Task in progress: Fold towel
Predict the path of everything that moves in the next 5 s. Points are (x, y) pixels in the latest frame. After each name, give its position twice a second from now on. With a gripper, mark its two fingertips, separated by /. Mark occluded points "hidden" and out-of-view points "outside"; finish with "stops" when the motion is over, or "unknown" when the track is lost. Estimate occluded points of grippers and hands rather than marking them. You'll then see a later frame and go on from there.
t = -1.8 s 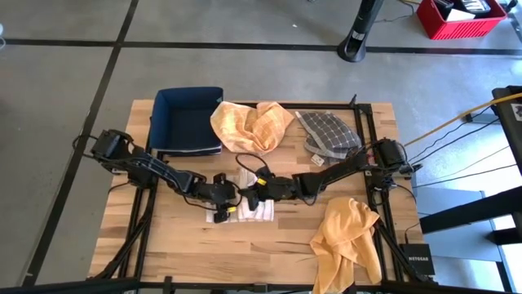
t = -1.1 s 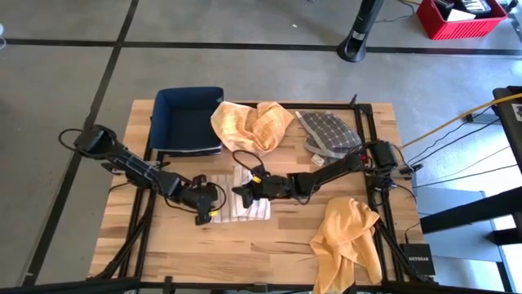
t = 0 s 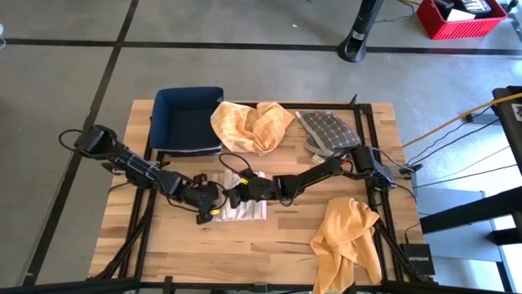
white striped towel: (237, 198) (232, 198) (231, 197) (231, 197) (231, 198) (230, 197) (203, 205) (202, 205) (193, 200) (177, 194) (177, 194)
robot's left gripper: (214, 199)/(214, 207) (200, 200)/(202, 208) (216, 199)/(217, 207) (210, 203)/(211, 210) (235, 204)/(234, 213) (224, 188)/(227, 195) (208, 203)/(213, 208) (214, 205)/(213, 213) (194, 197)/(197, 204) (182, 191)/(186, 198) (237, 189)/(238, 199)
robot's right gripper: (222, 191)/(223, 190) (218, 195)/(223, 191) (227, 209)/(230, 200) (244, 219)/(244, 208) (266, 214)/(266, 202) (264, 214)/(265, 202) (261, 208)/(261, 196) (259, 212)/(259, 200) (260, 218)/(260, 205) (261, 218)/(260, 205) (270, 216)/(269, 203)

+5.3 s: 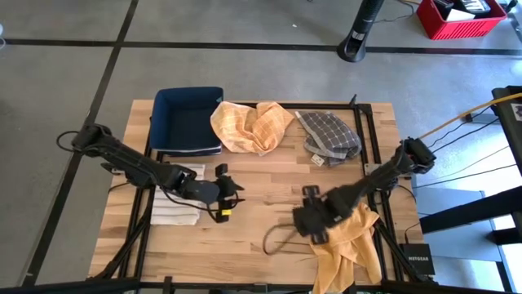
plain orange towel: (344, 243) (338, 243) (333, 243) (314, 228) (287, 203) (281, 198) (283, 201) stops
robot's left gripper: (244, 190)/(245, 200) (246, 190)/(246, 199) (246, 188)/(247, 197) (246, 192)/(247, 201) (234, 193)/(235, 201) (229, 183)/(231, 191) (245, 183)/(246, 191) (247, 181)/(248, 188) (246, 174)/(247, 182) (245, 178)/(245, 186) (248, 184)/(248, 185)
robot's right gripper: (307, 223)/(305, 211) (318, 247)/(315, 235) (310, 225)/(310, 225) (284, 172)/(284, 172) (283, 170)/(283, 169) (281, 213)/(281, 213) (278, 229)/(278, 229) (271, 224)/(271, 224) stops

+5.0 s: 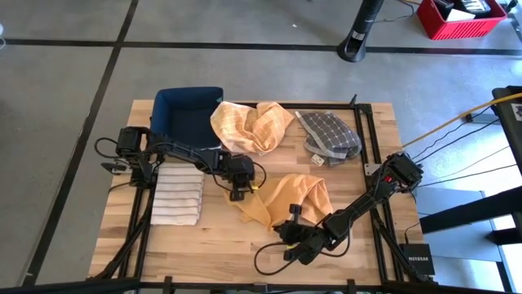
plain orange towel: (283, 202) (280, 202) (278, 203) (277, 203) (277, 203) (276, 202) (269, 197) (261, 189) (262, 185) (256, 192) (252, 203)
robot's left gripper: (248, 184)/(248, 185) (246, 189)/(246, 189) (215, 210)/(215, 210) (213, 211)/(213, 216) (216, 213)/(215, 221) (214, 215)/(214, 216) (207, 175)/(207, 175) (206, 143)/(206, 143) (199, 132)/(200, 132) (191, 140)/(191, 141) (191, 148)/(191, 149)
robot's right gripper: (272, 227)/(272, 227) (272, 224)/(272, 224) (271, 220)/(271, 220) (271, 221)/(271, 221) (271, 221)/(271, 221) (271, 221)/(271, 221) (284, 193)/(284, 193) (295, 157)/(295, 157) (298, 158)/(298, 157) (308, 182)/(311, 172) (316, 194)/(319, 183)

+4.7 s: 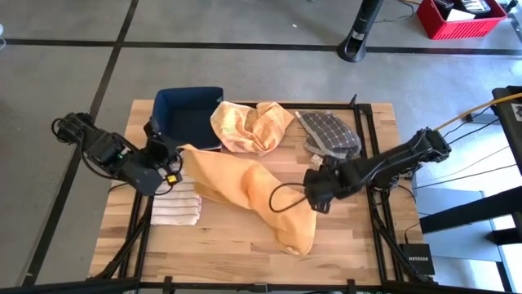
plain orange towel: (254, 196) (252, 208) (250, 216) (251, 216) (253, 218) (261, 225) (266, 230) (268, 231) (268, 231) (267, 229) (265, 223)
robot's left gripper: (189, 145)/(189, 145) (191, 149)/(191, 149) (191, 149)/(192, 150) (192, 150)/(192, 150) (193, 150)/(193, 151) (208, 171)/(208, 171) (234, 174)/(234, 174) (239, 171)/(239, 171) (242, 177)/(242, 177) (244, 175)/(244, 175) (221, 178)/(222, 187)
robot's right gripper: (314, 189)/(317, 177) (302, 214)/(303, 205) (288, 236)/(287, 227) (296, 260)/(299, 253) (294, 265)/(296, 258) (288, 267)/(287, 259) (244, 192)/(247, 181) (235, 184)/(240, 174) (236, 178)/(241, 169) (244, 184)/(244, 183) (284, 190)/(284, 190)

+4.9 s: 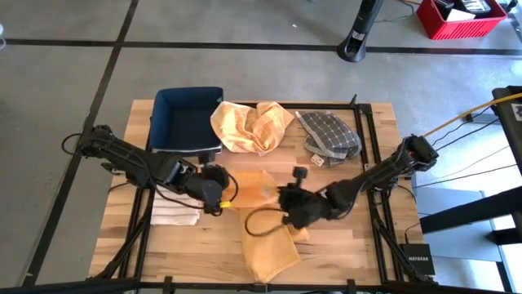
plain orange towel: (264, 223) (266, 225) (268, 226) (266, 224) (264, 215) (271, 165) (275, 151) (276, 152) (272, 175) (267, 204) (268, 207)
robot's left gripper: (226, 177)/(227, 186) (217, 173)/(220, 181) (210, 171)/(214, 177) (216, 177)/(216, 178) (219, 161)/(220, 161) (206, 109)/(207, 109) (197, 74)/(197, 74) (195, 95)/(195, 95) (199, 151)/(199, 151) (178, 211)/(178, 211) (141, 177)/(141, 178)
robot's right gripper: (276, 188)/(276, 188) (295, 208)/(295, 208) (294, 207)/(294, 207) (293, 205)/(293, 205) (305, 176)/(305, 176) (342, 111)/(342, 111) (358, 76)/(358, 76) (346, 95)/(346, 95) (334, 143)/(334, 143) (356, 190)/(356, 190) (375, 176)/(375, 176)

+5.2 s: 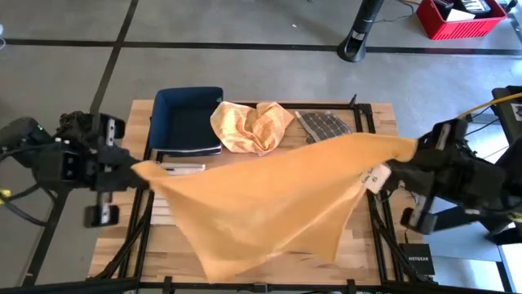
plain orange towel: (270, 201) (268, 200) (267, 200) (266, 201) (266, 204) (266, 201) (265, 198) (265, 204) (268, 215) (268, 219) (268, 220)
robot's left gripper: (150, 164)/(150, 164) (178, 133)/(179, 134) (181, 133)/(181, 133) (192, 152)/(192, 152) (198, 158)/(198, 158) (200, 155)/(200, 156) (195, 144)/(195, 144) (190, 167)/(190, 167) (195, 191)/(195, 191) (198, 208)/(198, 209) (204, 226)/(205, 226)
robot's right gripper: (380, 155)/(381, 155) (339, 128)/(340, 127) (323, 137)/(323, 137) (325, 137)/(325, 137) (323, 145)/(323, 145) (325, 139)/(325, 139) (330, 126)/(330, 126) (323, 134)/(323, 133) (321, 163)/(321, 163) (324, 192)/(324, 192) (325, 213)/(325, 213)

